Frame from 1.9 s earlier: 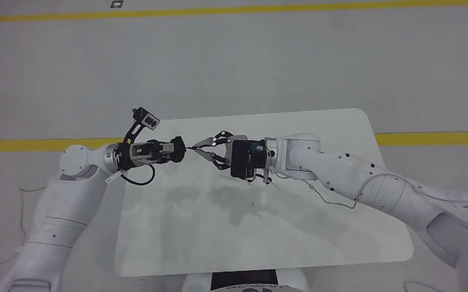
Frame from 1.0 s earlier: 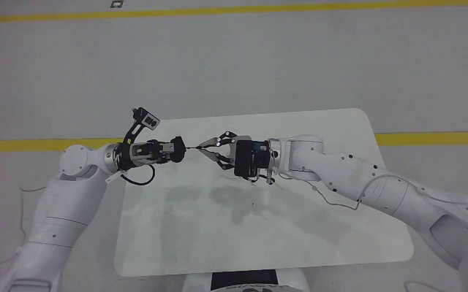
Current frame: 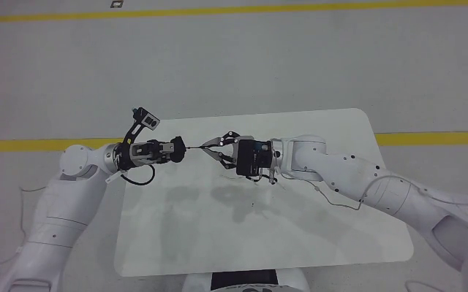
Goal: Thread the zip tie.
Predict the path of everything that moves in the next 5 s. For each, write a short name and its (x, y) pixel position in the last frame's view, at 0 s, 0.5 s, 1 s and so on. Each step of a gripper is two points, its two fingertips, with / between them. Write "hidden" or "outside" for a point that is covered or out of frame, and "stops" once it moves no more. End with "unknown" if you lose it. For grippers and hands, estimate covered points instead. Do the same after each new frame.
black zip tie: (207, 147) (205, 148) (203, 149) (201, 149) (198, 148) (195, 146) (193, 146) (191, 144) (185, 133) (177, 114) (180, 110)
black zip tie: (172, 149) (172, 149) (172, 149) (172, 149) (172, 149) (172, 149) (172, 149) (172, 149) (171, 144) (170, 132) (175, 130)
left gripper: (185, 149)/(184, 150) (185, 149)/(184, 150) (185, 149)/(184, 150) (185, 149)/(184, 150) (185, 149)/(184, 150) (185, 149)/(184, 150) (185, 149)/(184, 150) (185, 149)/(184, 150) (183, 141)/(183, 143) (179, 125)/(181, 127) (183, 120)/(185, 122)
right gripper: (200, 147)/(200, 148) (196, 147)/(196, 149) (192, 148)/(192, 149) (189, 148)/(189, 149) (187, 146)/(187, 148) (186, 143)/(186, 144) (187, 141)/(187, 149) (198, 122)/(195, 161) (209, 109)/(202, 165) (219, 105)/(205, 154) (226, 96)/(205, 142)

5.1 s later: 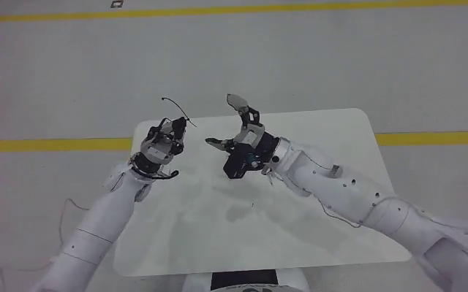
black zip tie: (181, 109) (181, 107) (181, 105) (182, 104) (182, 105) (183, 106) (184, 109) (184, 112) (192, 115) (198, 116) (202, 118)
right gripper: (227, 94)/(205, 139) (228, 93)/(203, 138) (229, 92)/(201, 137) (221, 96)/(198, 133) (206, 105)/(194, 127) (202, 110)/(195, 123) (203, 112)/(199, 120) (203, 114)/(203, 116) (211, 113)/(211, 115) (215, 115)/(215, 118) (217, 120)/(217, 122)

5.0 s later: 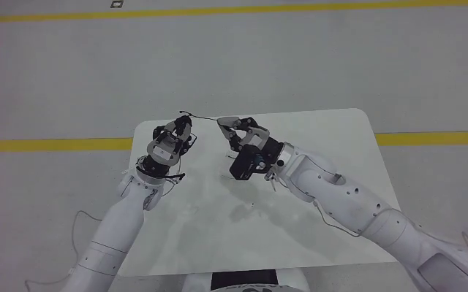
black zip tie: (202, 118) (201, 122) (201, 127) (201, 130) (201, 132) (198, 133) (193, 132) (194, 133) (193, 136) (192, 140) (191, 143)
black zip tie: (180, 127) (180, 127) (180, 127) (180, 127) (180, 127) (180, 127) (180, 127) (180, 127) (179, 130) (177, 133) (176, 136)
left gripper: (187, 117)/(189, 118) (187, 117)/(189, 118) (187, 117)/(189, 118) (187, 117)/(189, 118) (187, 117)/(189, 118) (187, 117)/(189, 118) (187, 117)/(189, 118) (187, 117)/(189, 118) (187, 120)/(189, 122) (187, 124)/(188, 126) (186, 127)/(188, 129)
right gripper: (217, 120)/(217, 122) (215, 127)/(215, 129) (212, 134)/(213, 136) (211, 140)/(212, 142) (212, 143)/(212, 146) (212, 146)/(213, 148) (220, 137)/(215, 148) (238, 112)/(219, 146) (251, 103)/(225, 143) (263, 97)/(231, 140) (272, 93)/(236, 137)

